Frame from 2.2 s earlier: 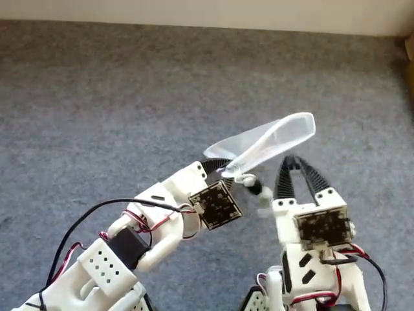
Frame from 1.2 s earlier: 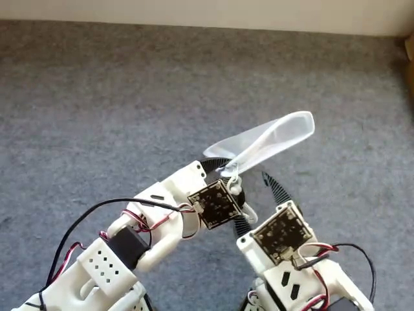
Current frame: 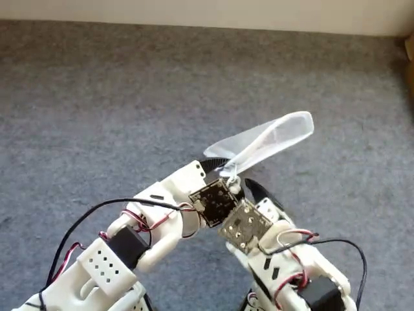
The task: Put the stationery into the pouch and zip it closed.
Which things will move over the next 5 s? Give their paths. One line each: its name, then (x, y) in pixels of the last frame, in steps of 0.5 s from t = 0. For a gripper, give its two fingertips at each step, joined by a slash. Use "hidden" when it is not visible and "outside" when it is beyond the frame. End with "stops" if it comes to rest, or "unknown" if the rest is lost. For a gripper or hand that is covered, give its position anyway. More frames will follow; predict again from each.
right gripper: (224, 198)/(245, 179) (222, 197)/(244, 172) (229, 190)/(244, 174) (239, 179)/(243, 178) (255, 167)/(261, 165) (268, 156)/(274, 154) (272, 152)/(282, 150) (263, 161)/(280, 154) (254, 170)/(278, 158) (244, 176)/(273, 160) (236, 180)/(255, 170)

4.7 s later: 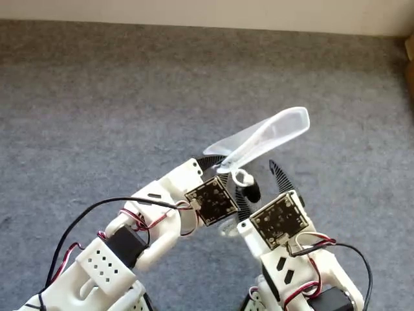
left gripper: (228, 156)/(230, 159) (228, 156)/(230, 159) (232, 157)/(234, 160) (233, 156)/(235, 160) (233, 157)/(235, 160) (231, 158)/(234, 161) (228, 159)/(230, 162) (225, 159)/(228, 163) (223, 159)/(225, 162) (214, 155)/(217, 159) (204, 154)/(211, 160)
right gripper: (239, 178)/(270, 159) (234, 182)/(245, 176) (270, 152)/(279, 149) (287, 144)/(296, 142) (307, 137)/(317, 136) (337, 134)/(349, 134) (348, 132)/(362, 132) (349, 132)/(364, 131) (348, 132)/(366, 132) (342, 136)/(375, 139) (327, 140)/(368, 143)

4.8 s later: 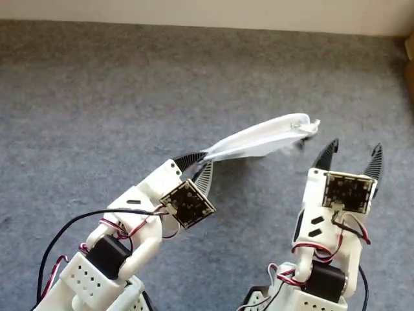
translucent white zipper pouch: (255, 139) (249, 145) (245, 151) (245, 162) (245, 176) (246, 186) (244, 196) (241, 211) stops
left gripper: (208, 153)/(212, 157) (196, 155)/(209, 164) (186, 158)/(205, 171) (173, 165)/(192, 177) (143, 168)/(164, 176) (119, 175)/(140, 178) (120, 191)/(134, 195) (123, 194)/(134, 197) (125, 195)/(136, 197) stops
right gripper: (338, 138)/(380, 143) (311, 144)/(351, 144) (289, 153)/(328, 148) (288, 172)/(328, 165) (287, 188)/(328, 184) (285, 205)/(326, 203) (290, 216)/(331, 208) (290, 217)/(332, 208) (285, 202)/(315, 198) (278, 196)/(295, 195) (270, 201)/(279, 199)

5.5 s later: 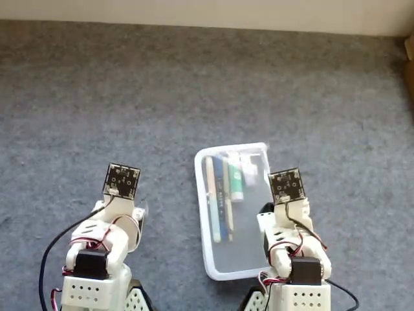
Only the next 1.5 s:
left gripper: (127, 202)/(135, 204) (128, 209)/(133, 211) (128, 215)/(132, 216) (128, 215)/(132, 216)

